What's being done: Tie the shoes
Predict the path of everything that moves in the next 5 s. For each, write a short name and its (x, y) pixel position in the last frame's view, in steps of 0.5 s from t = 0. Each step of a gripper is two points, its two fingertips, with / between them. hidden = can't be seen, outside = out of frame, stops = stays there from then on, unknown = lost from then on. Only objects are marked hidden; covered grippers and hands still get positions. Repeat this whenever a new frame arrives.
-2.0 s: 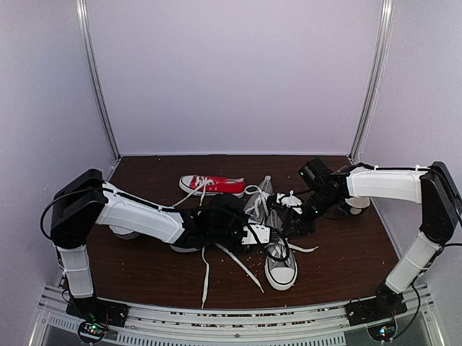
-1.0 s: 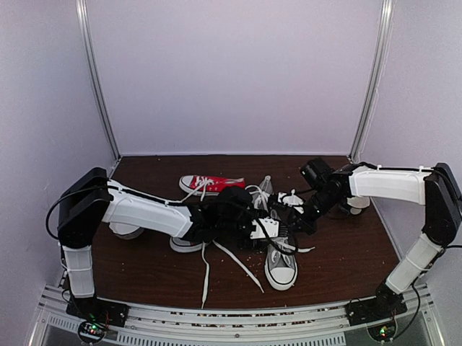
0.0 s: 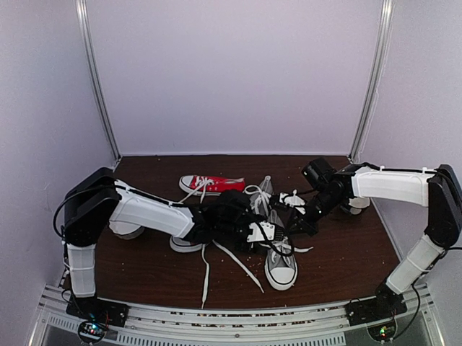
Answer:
robot's left gripper: (270, 229)/(268, 248) (260, 216)/(261, 236) (259, 215)/(257, 245) (264, 222)/(259, 252) (251, 215)/(247, 245) (282, 216)/(282, 249) (280, 220)/(278, 251) (272, 220)/(272, 245) stops

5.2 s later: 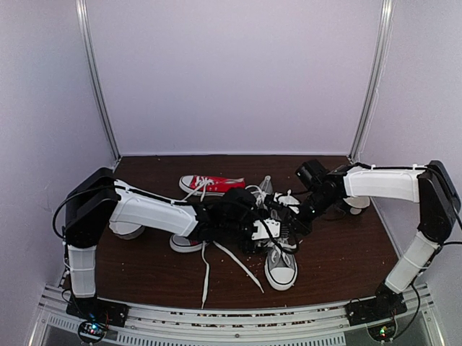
robot's left gripper: (272, 223)/(271, 248) (276, 226)/(274, 248) (277, 234)/(276, 241) (277, 235)/(277, 235) (274, 233)/(274, 233) stops
robot's right gripper: (280, 234)/(280, 234) (280, 233)/(280, 233) (281, 235)/(281, 235) (282, 235)/(283, 235) (290, 211)/(291, 208) (281, 230)/(282, 228) (282, 236)/(282, 234) (279, 235)/(280, 233) (277, 236)/(278, 234) (278, 236)/(278, 236) (281, 230)/(281, 230)

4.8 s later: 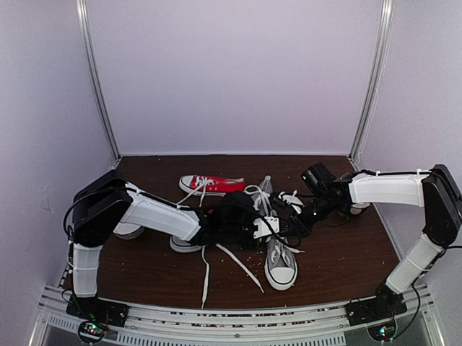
robot's left gripper: (274, 232)/(274, 232) (274, 232)/(274, 232) (274, 232)/(274, 232) (274, 232)/(274, 232) (274, 232)/(274, 232) (272, 226)/(273, 239) (265, 228)/(266, 250) (260, 237)/(260, 244) (259, 239)/(259, 239) (260, 238)/(260, 238) (261, 235)/(261, 235)

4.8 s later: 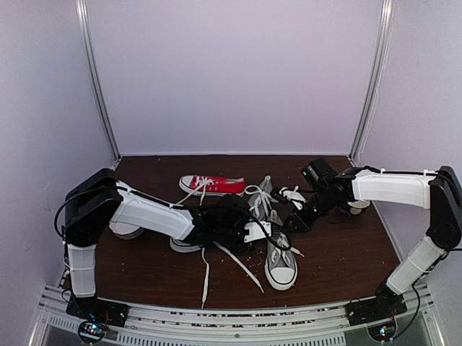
robot's left gripper: (260, 238)/(260, 238) (264, 224)/(264, 224) (259, 206)/(263, 220) (243, 213)/(247, 236) (263, 237)/(262, 246) (270, 231)/(270, 238) (271, 236)/(271, 236) (265, 240)/(265, 240) stops

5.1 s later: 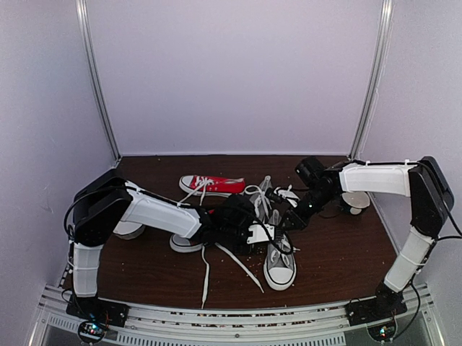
robot's left gripper: (262, 241)/(262, 241) (265, 229)/(263, 242) (270, 223)/(268, 238) (271, 227)/(271, 230) stops

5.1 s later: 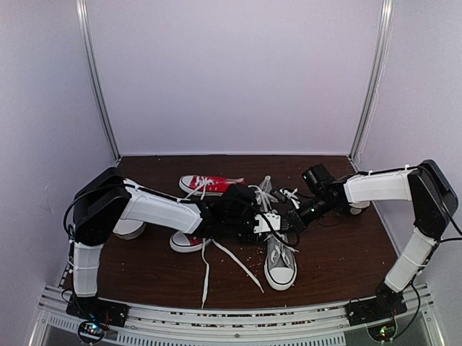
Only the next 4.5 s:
robot's left gripper: (273, 227)/(273, 227) (274, 226)/(274, 226) (273, 226)/(273, 226) (273, 226)/(273, 226) (273, 226)/(273, 226) (274, 222)/(274, 229) (262, 219)/(262, 234) (264, 226)/(264, 226) stops
robot's right gripper: (274, 232)/(275, 232) (275, 230)/(277, 229) (274, 231)/(275, 230) (273, 231)/(274, 231) (276, 231)/(276, 231) (279, 230)/(279, 230) (280, 233)/(281, 232) (281, 233)/(281, 233) (288, 230)/(288, 230) (288, 230)/(289, 230)

